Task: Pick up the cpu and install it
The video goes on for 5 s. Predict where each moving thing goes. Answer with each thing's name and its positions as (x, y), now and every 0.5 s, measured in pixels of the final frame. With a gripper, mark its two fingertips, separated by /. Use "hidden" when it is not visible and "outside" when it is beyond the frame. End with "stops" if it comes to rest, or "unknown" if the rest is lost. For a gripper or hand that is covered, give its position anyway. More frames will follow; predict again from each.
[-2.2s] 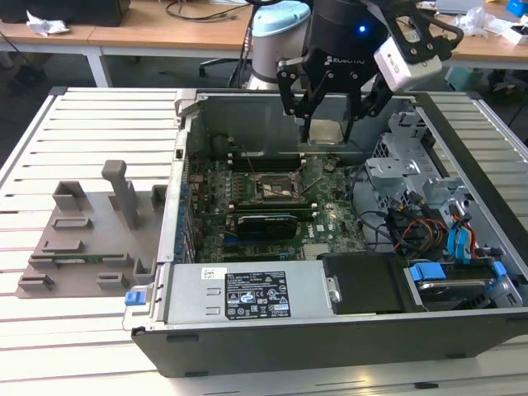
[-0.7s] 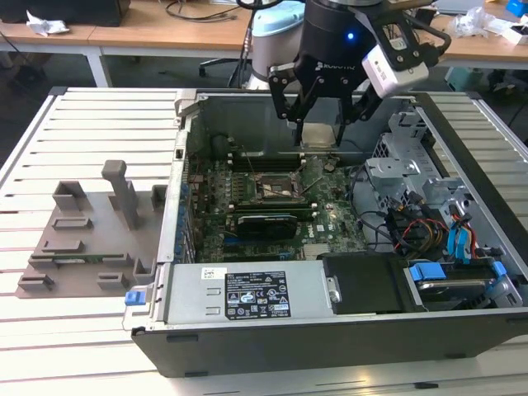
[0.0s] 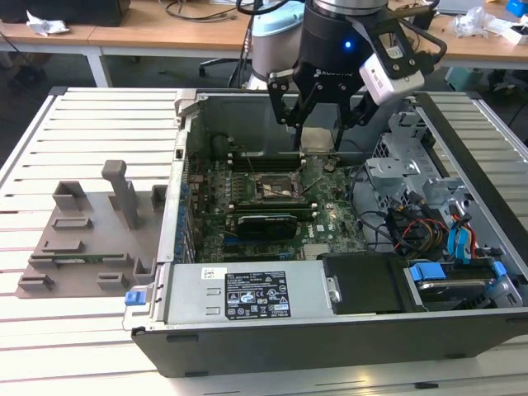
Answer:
silver square CPU: (317, 140) (316, 143) (315, 145) (315, 147) (314, 148) (314, 150) (313, 152) (312, 155) (311, 157) stops
gripper: (331, 148)/(298, 148) (330, 150)/(297, 150) (329, 153)/(296, 152) (329, 154)/(296, 154) (328, 156)/(296, 155) (327, 158)/(295, 157) (326, 160)/(295, 159) (326, 162)/(294, 162) (325, 165)/(294, 164) (324, 167)/(293, 167) (324, 169)/(293, 168)

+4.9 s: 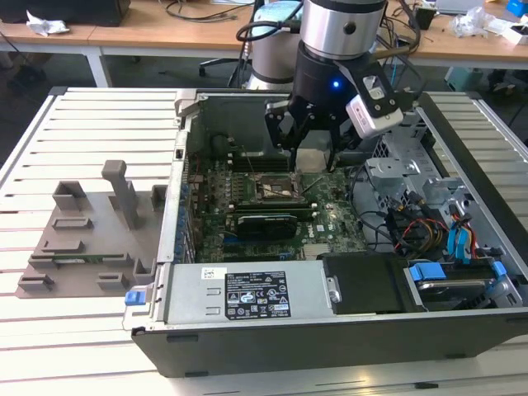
silver square CPU: (310, 161) (310, 163) (309, 166) (307, 168) (304, 168) (300, 167) (299, 167) (297, 165) (295, 163) (294, 160) (293, 158)
gripper: (324, 168)/(293, 168) (323, 170)/(293, 170) (322, 173)/(292, 172) (321, 175)/(291, 175) (316, 175)/(286, 174) (313, 175)/(284, 175) (312, 175)/(283, 174) (310, 172)/(281, 171) (308, 170)/(280, 169) (307, 167)/(279, 167) (306, 164)/(278, 164)

